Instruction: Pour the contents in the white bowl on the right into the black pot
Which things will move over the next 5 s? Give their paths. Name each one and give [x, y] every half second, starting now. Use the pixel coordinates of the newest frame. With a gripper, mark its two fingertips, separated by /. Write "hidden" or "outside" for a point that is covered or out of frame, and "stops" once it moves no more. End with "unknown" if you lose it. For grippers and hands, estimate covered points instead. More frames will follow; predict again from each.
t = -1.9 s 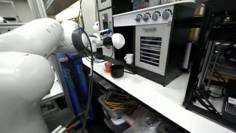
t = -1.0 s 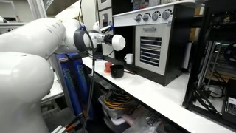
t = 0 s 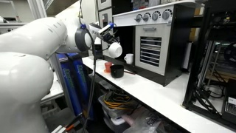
white bowl: [115, 50] [112, 51] [110, 51] [108, 50] [103, 47] [97, 43] [95, 41] [94, 40] [94, 38] stops
gripper: [121, 46]/[121, 47] [118, 49]/[118, 49] [116, 48]/[116, 48] [115, 47]/[114, 47] [109, 46]/[109, 46] [104, 44]/[104, 44] [103, 42]/[102, 42] [102, 40]/[101, 40] [101, 37]/[101, 37] stops

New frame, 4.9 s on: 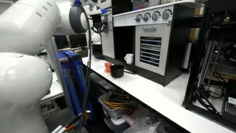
white bowl: [94, 38] [91, 35] [87, 32] [83, 30] [79, 28] [76, 27] [74, 27] [72, 27] [72, 26] [69, 24] [71, 23]
gripper: [101, 38]/[101, 38] [99, 35]/[98, 35] [92, 30]/[91, 30] [91, 29]/[90, 29] [88, 27]/[88, 27] [85, 26]/[84, 26] [81, 27]/[80, 27] [81, 27]/[80, 27] [80, 27]/[80, 27] [78, 25]/[77, 25] [82, 22]/[81, 22]

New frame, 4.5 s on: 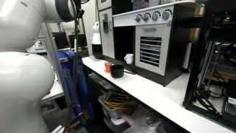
white bowl: [69, 24] [71, 23] [72, 22] [74, 22] [77, 20] [81, 13] [84, 2] [89, 1] [94, 1] [100, 5] [106, 13]
gripper: [78, 25]/[77, 25] [82, 22]/[81, 22] [82, 21]/[81, 21] [79, 19]/[79, 19] [81, 17]/[80, 17] [84, 9]/[84, 10] outside outside outside outside [111, 8]/[111, 8]

